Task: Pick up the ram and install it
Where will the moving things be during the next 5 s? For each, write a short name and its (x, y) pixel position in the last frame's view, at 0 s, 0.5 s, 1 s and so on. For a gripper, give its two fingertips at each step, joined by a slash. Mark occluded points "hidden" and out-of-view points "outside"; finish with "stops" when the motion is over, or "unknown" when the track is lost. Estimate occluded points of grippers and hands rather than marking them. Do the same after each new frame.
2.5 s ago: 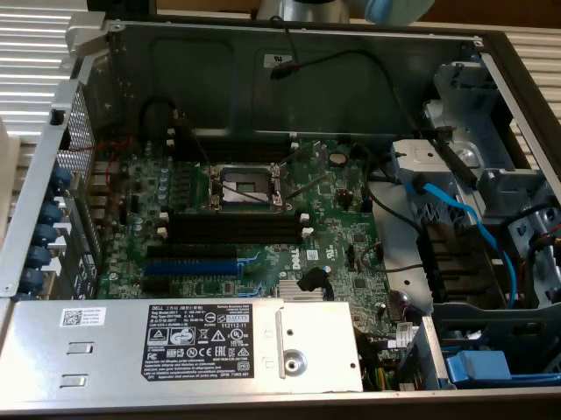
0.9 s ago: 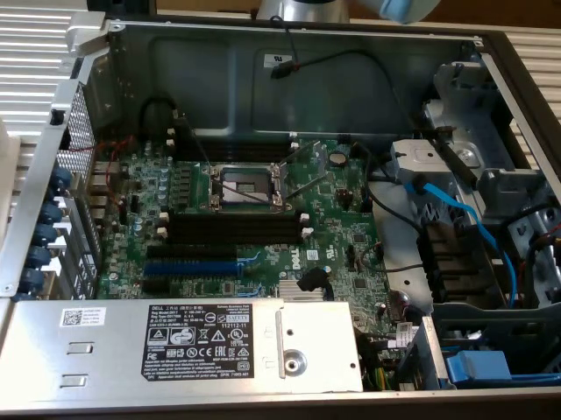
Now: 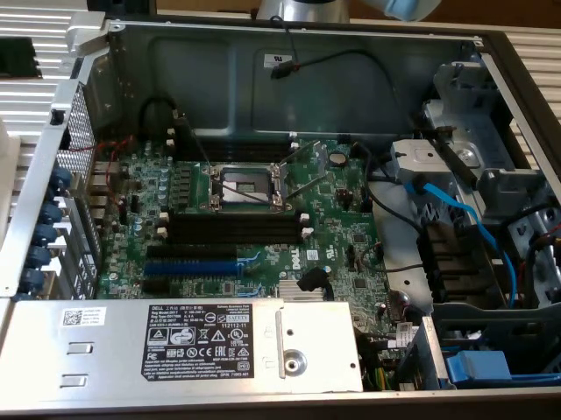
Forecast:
green RAM stick: (2, 58) (11, 58) (20, 59) (29, 59) (39, 60) (56, 62) (69, 62) (106, 64) (139, 64) (171, 64) (196, 60)
gripper: outside outside outside outside (25, 46)/(25, 49) (51, 48)/(50, 51) (54, 48)/(53, 51) (91, 50)/(91, 53) (131, 51)/(131, 54) (168, 52)/(168, 55) (204, 52)/(205, 55)

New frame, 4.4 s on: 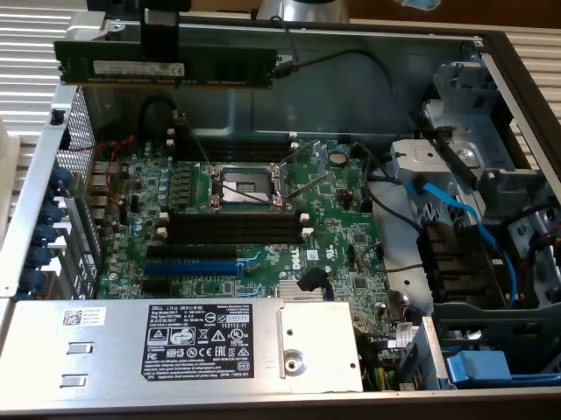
green RAM stick: (166, 65) (191, 61) (216, 57) (237, 53) (240, 53) (246, 50) (253, 48) (258, 45) (258, 44) (257, 40) (256, 37)
gripper: (160, 52)/(161, 55) (198, 52)/(198, 55) (221, 47)/(222, 49) (235, 41)/(235, 44) (236, 40)/(237, 43) (240, 39)/(240, 41) (251, 35)/(252, 37) (253, 33)/(254, 36) (253, 32)/(254, 35) (253, 29)/(253, 31) (252, 24)/(253, 27)

